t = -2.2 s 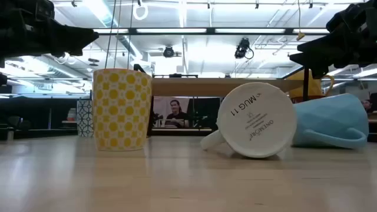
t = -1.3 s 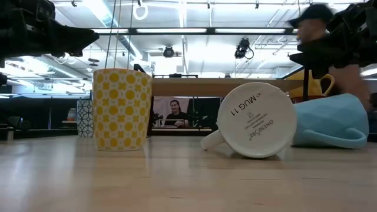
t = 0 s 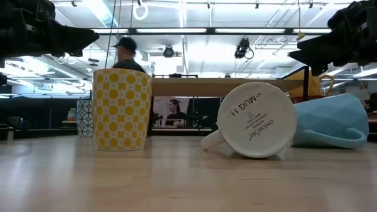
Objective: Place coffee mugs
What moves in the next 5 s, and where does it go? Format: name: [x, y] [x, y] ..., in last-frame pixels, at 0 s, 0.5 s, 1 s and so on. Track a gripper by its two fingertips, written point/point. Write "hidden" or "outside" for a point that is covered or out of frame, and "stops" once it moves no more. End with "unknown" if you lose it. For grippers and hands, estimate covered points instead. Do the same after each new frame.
robot's right gripper: [295, 47]/[289, 55] [304, 2]/[295, 16] outside outside/[293, 2] [298, 7]/[303, 12] [299, 32]/[303, 35] [297, 52]/[299, 52] [302, 67]/[303, 66] [303, 75]/[304, 75] [302, 86]/[302, 85] [302, 88]/[302, 88]

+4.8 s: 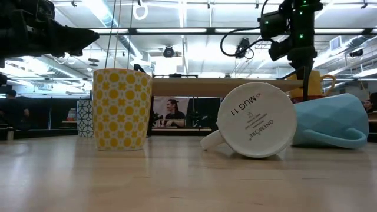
plain yellow mug: [306, 88] [305, 72] [303, 55] [292, 46] [269, 61] [262, 68] [265, 69] [264, 69] [263, 69] stops
robot's right gripper: [302, 88]/[302, 88] [308, 86]/[308, 86] [303, 58]/[303, 58] [278, 38]/[279, 39] [253, 58]/[253, 58] [252, 68]/[253, 68] [256, 69]/[257, 69] [255, 69]/[255, 69] [254, 69]/[254, 69] [253, 69]/[254, 69] [252, 73]/[252, 73]

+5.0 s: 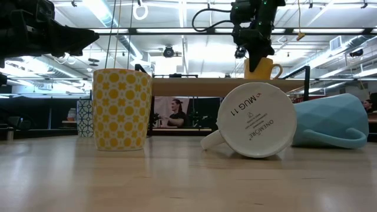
robot's left gripper: [99, 37]/[94, 35] [99, 37]/[94, 35] [99, 37]/[94, 35] [99, 37]/[94, 35] [99, 37]/[94, 35] [99, 34]/[94, 31] outside [100, 16]/[101, 11] [102, 51]/[105, 49] [102, 85]/[106, 84] [100, 95]/[104, 95]
robot's right gripper: [252, 73]/[252, 73] [252, 74]/[253, 75] [251, 73]/[254, 75] [250, 73]/[254, 75] [245, 56]/[249, 59] [256, 28]/[259, 33] [263, 5]/[266, 11] [246, 7]/[249, 12] [240, 13]/[242, 18] stops

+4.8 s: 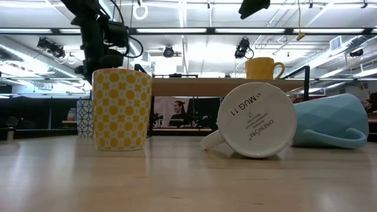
black and white patterned mug: [90, 118] [90, 118] [90, 118] [90, 118] [84, 108] [94, 74] [121, 41] [150, 29] [166, 46] [163, 61] [164, 67]
robot's left gripper: [100, 93]/[104, 92] [99, 103]/[103, 103] [96, 111]/[100, 111] [98, 111]/[99, 111] [92, 102]/[93, 102] [94, 69]/[95, 69] [123, 20]/[124, 20] [154, 18]/[154, 17] [164, 43]/[163, 42] [161, 53]/[160, 52] [161, 60]/[161, 60]

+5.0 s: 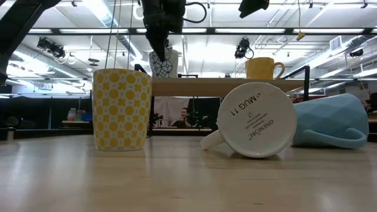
robot's left gripper: [161, 60]/[161, 60] [162, 64]/[162, 63] [162, 65]/[162, 64] [162, 66]/[162, 63] [163, 63]/[164, 59] [169, 39]/[170, 35] outside [146, 20]/[142, 9] [135, 33]/[132, 23] [137, 29]/[134, 18] [139, 28]/[135, 17]
robot's right gripper: [239, 10]/[240, 16] [239, 10]/[240, 16] [239, 10]/[240, 16] [239, 10]/[240, 16] [239, 10]/[240, 16] [245, 8]/[245, 15] outside/[271, 2] outside [370, 24]/[376, 31] [374, 70]/outside [363, 105]/[371, 112]

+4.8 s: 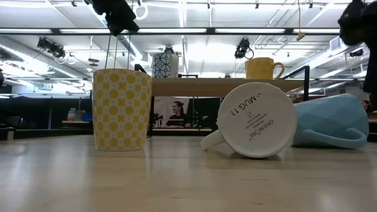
light blue mug: [330, 122] [330, 122] [329, 122] [329, 121] [328, 119] [344, 92] [324, 26] [269, 7] [265, 23] [261, 34] [273, 41]
robot's right gripper: [367, 93]/[374, 100] [352, 111]/[359, 119] [340, 113]/[346, 122] [329, 113]/[332, 118] [333, 115]/[333, 116] [362, 80]/[362, 82] outside outside [269, 12]/[268, 13] [260, 23]/[260, 24] [281, 30]/[281, 31]

